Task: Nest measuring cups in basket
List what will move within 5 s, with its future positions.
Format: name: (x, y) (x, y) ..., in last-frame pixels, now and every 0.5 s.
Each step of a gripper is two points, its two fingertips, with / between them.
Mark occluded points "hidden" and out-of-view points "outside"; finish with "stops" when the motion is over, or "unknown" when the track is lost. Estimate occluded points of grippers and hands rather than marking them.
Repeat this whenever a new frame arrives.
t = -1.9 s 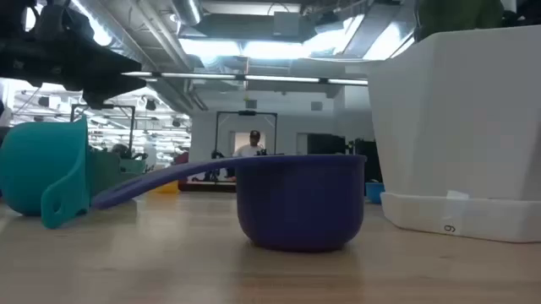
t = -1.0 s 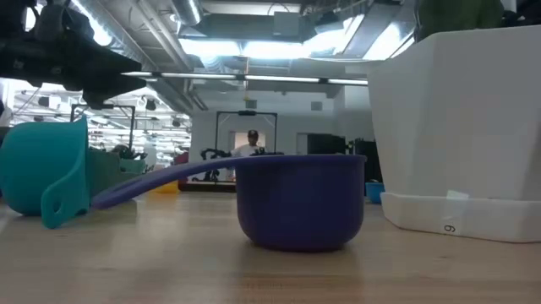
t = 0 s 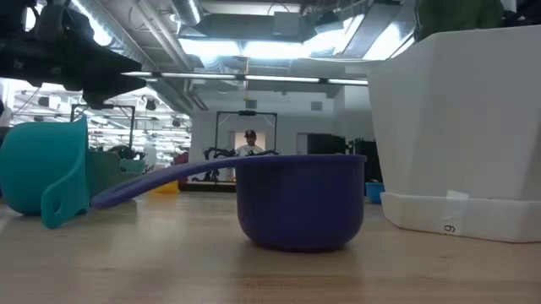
robot's right gripper: (431, 91)/(423, 96) (431, 91)/(423, 96) (431, 78)/(421, 87) (435, 71)/(418, 92) (441, 52)/(427, 73) (439, 82)/(422, 96) (428, 126)/(413, 130) (412, 162)/(400, 157) (396, 178)/(384, 171) (397, 203)/(388, 194) (393, 205)/(390, 203)

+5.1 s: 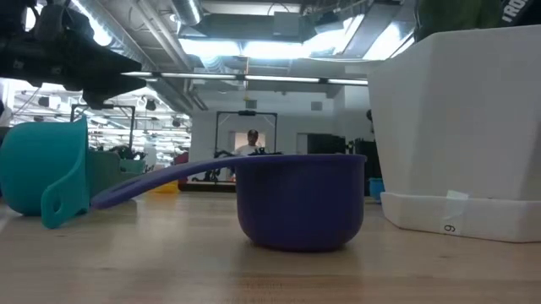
small blue measuring cup: (381, 188) (336, 145) (294, 142) hidden hidden hidden hidden hidden hidden hidden hidden
robot's right gripper: (387, 201)/(386, 200) (336, 155)/(336, 155) (295, 153)/(294, 153) (285, 187)/(284, 187) (287, 195)/(285, 195) (288, 196)/(285, 195) (287, 196)/(285, 196) (288, 196)/(285, 196) (289, 192)/(285, 192) (290, 187)/(278, 190) (294, 120)/(279, 132)

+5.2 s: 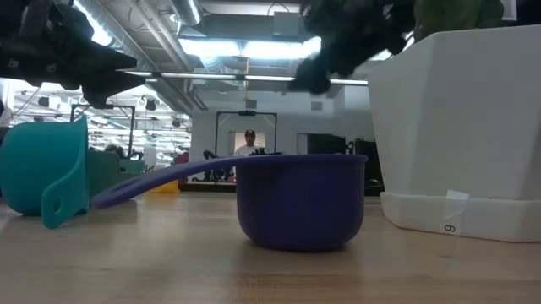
teal measuring cup: (46, 171) (46, 171) (46, 171) (46, 171) (46, 171) (46, 171) (46, 171) (46, 171) (49, 170) (55, 170) (58, 170)
robot's left gripper: (145, 79)/(137, 64) (146, 77)/(139, 63) (145, 39)/(137, 17) (159, 14)/outside (193, 2)/outside (171, 49)/(161, 8) (133, 112)/(115, 81) (118, 124)/(91, 96) (89, 141)/(58, 110) (77, 159)/(46, 128) (92, 168)/(66, 145)
robot's right gripper: (305, 71)/(289, 87) outside/(360, 6) outside/(409, 10) (437, 8)/(408, 29) (436, 7)/(408, 30) (437, 8)/(408, 30) (437, 9)/(409, 32) stops

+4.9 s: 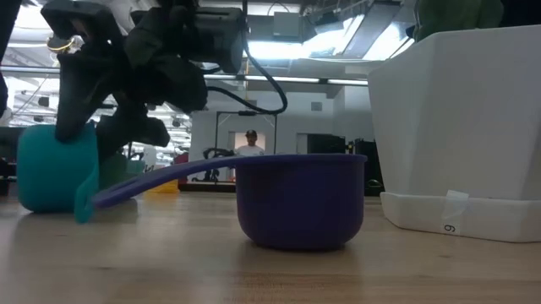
teal measuring cup: (59, 170) (54, 170) (119, 160) (201, 148) (251, 162) (256, 177) (256, 183) stops
robot's left gripper: (89, 167)/(63, 142) (75, 164)/(50, 143) (43, 153)/(40, 151) (125, 131)/(125, 131) (269, 154)/(269, 154) (268, 175)/(267, 175) (268, 175)/(268, 175) (282, 155)/(283, 153) (261, 90)/(258, 91) (200, 83)/(200, 86) (182, 149)/(186, 154)

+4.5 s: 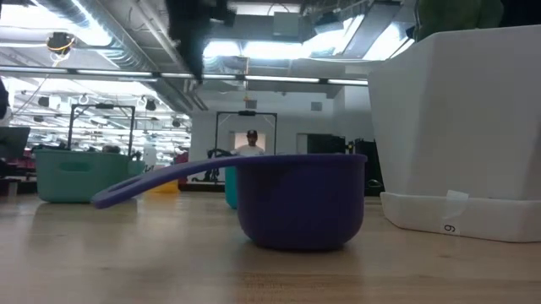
robot's left gripper: (200, 83)/(200, 86) (182, 149)/(186, 154) (182, 165)/(187, 169) (170, 176)/(175, 181) (168, 181)/(173, 187) (169, 182)/(173, 189) (164, 183)/(168, 190) (161, 184)/(166, 190) (163, 186)/(166, 189) (166, 187)/(166, 187) (176, 188)/(176, 188)

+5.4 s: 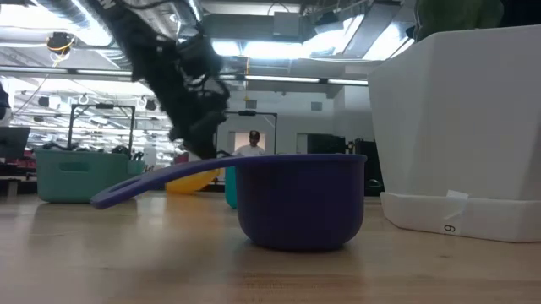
yellow measuring cup: (190, 178) (243, 158) (267, 138) (288, 117) (310, 75) (321, 45) (321, 45) (323, 46) (327, 49) (323, 35) (312, 9)
robot's left gripper: (219, 166)/(219, 166) (261, 123)/(261, 123) (279, 93)/(279, 93) (295, 59)/(295, 58) (312, 10)/(312, 9) outside outside outside outside (285, 24)/(291, 23) (279, 29)/(285, 28)
robot's right gripper: (439, 13)/(410, 35) (439, 13)/(410, 36) (439, 13)/(410, 36) (401, 17)/(385, 34) outside outside outside/(313, 15) (318, 3)/(315, 10) (315, 5)/(314, 6) (318, 4)/(318, 4) outside

